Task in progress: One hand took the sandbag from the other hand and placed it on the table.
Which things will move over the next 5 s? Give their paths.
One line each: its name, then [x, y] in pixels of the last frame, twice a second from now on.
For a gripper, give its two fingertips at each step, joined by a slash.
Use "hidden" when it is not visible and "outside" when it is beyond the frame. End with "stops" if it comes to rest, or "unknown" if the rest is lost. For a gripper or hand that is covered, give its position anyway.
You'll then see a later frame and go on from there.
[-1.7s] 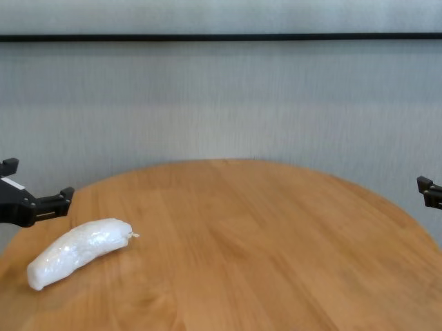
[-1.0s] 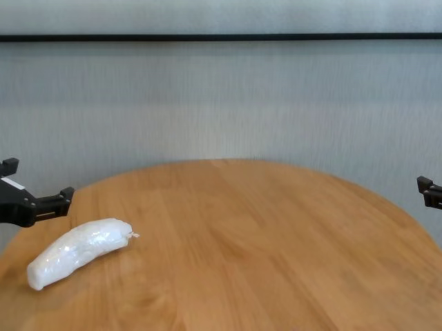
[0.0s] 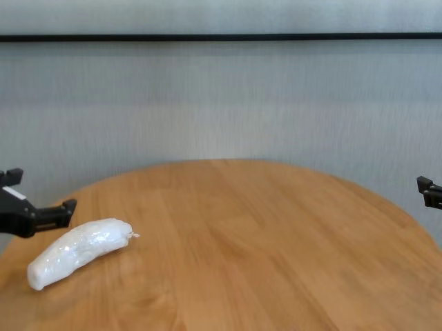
robot's left gripper: [26, 163]/[75, 191] [33, 176]/[80, 205] [41, 183]/[84, 214] [46, 194]/[86, 225] [50, 204]/[87, 233] [55, 212]/[91, 240] [54, 222]/[89, 250] [54, 231]/[89, 258] [56, 236]/[90, 264] [56, 236]/[90, 263] [60, 238]/[88, 259]

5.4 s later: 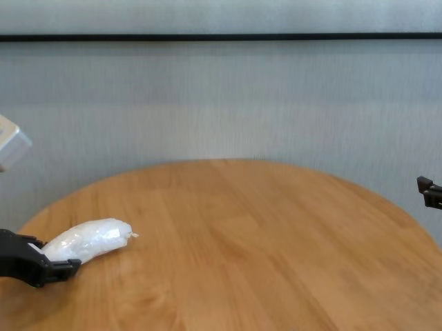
white plastic-wrapped sandbag: [78, 248] [78, 248] [78, 248] [78, 248] [78, 247] [82, 242] [89, 231] [97, 224] [106, 209] [116, 187] [135, 159]
robot's left gripper: [64, 240]/[84, 255] [66, 241]/[81, 253] [66, 241]/[80, 253] [66, 241]/[80, 253] [66, 241]/[80, 252] [70, 234]/[84, 245] [78, 225]/[92, 236] [85, 219]/[99, 230] [93, 202]/[107, 213] [104, 180]/[118, 192] [122, 151]/[137, 162]

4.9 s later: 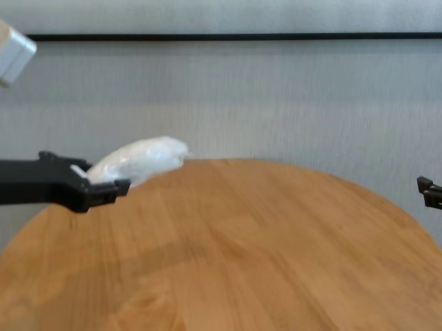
white plastic-wrapped sandbag: [129, 167] [158, 128] [187, 120] [213, 113] [222, 109] [227, 108] stops
robot's left gripper: [118, 158]/[132, 169] [145, 122]/[160, 134] [176, 103]/[191, 114] [197, 104]/[212, 116] [206, 101]/[222, 114] stops
robot's right gripper: [416, 179]/outside [416, 179]/outside [416, 179]/outside [416, 179]/outside [416, 179]/outside [416, 179]/outside [416, 179]/outside [416, 179]/outside [416, 179]/outside [409, 167]/outside [389, 138]/[438, 126]

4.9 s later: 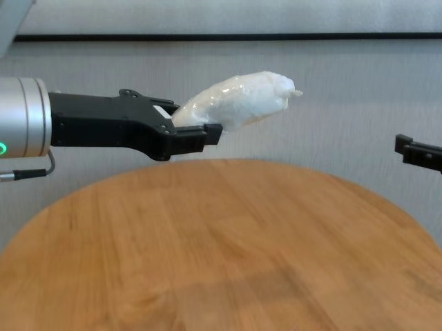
robot's right gripper: [394, 144]/outside [371, 118]/[415, 116] [343, 108]/[386, 108] [318, 109]/[360, 107] [302, 99]/[338, 105] [293, 85]/[319, 101] [284, 75]/[300, 99] [272, 72]/[284, 102] [262, 69]/[273, 102] [251, 67]/[261, 101] [243, 68]/[253, 102]

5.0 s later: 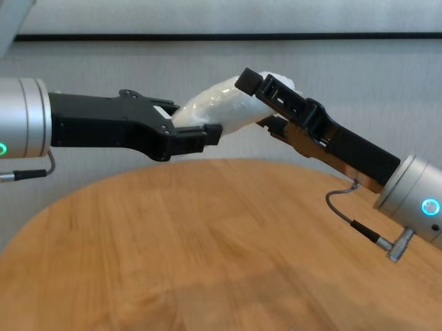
robot's left gripper: [205, 100]/[221, 113] [205, 100]/[220, 113] [205, 100]/[220, 113] [205, 100]/[220, 113] [205, 100]/[220, 113] [205, 100]/[220, 113] [205, 100]/[220, 113] [205, 100]/[221, 113] [203, 98]/[224, 115] [198, 93]/[230, 120] [195, 91]/[232, 123]
robot's right gripper: [243, 68]/[253, 102] [242, 69]/[252, 101] [243, 73]/[251, 97] [245, 76]/[251, 95] stops

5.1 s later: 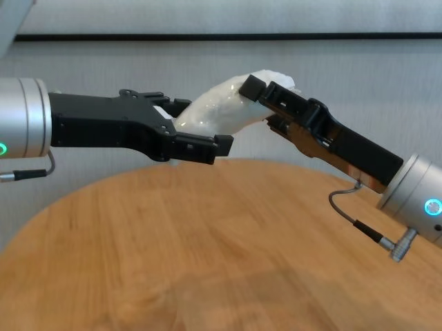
white plastic-wrapped sandbag: [228, 109] [232, 108] [237, 112] [239, 113] [241, 114] [242, 114] [245, 115] [258, 120] [286, 131] [317, 149] [336, 159]
robot's left gripper: [195, 91]/[232, 123] [195, 91]/[232, 123] [195, 91]/[232, 123] [194, 90]/[231, 122] [171, 68]/[213, 96] [129, 56]/[179, 75] [116, 73]/[166, 88] stops
robot's right gripper: [247, 76]/[253, 94] [250, 77]/[257, 94] [252, 81]/[261, 97] [255, 81]/[264, 97] [257, 82]/[266, 98] [259, 82]/[268, 98] [261, 84]/[271, 100] [273, 89]/[284, 103] [296, 99]/[309, 111] [323, 114]/[339, 124] [345, 133]/[362, 141]

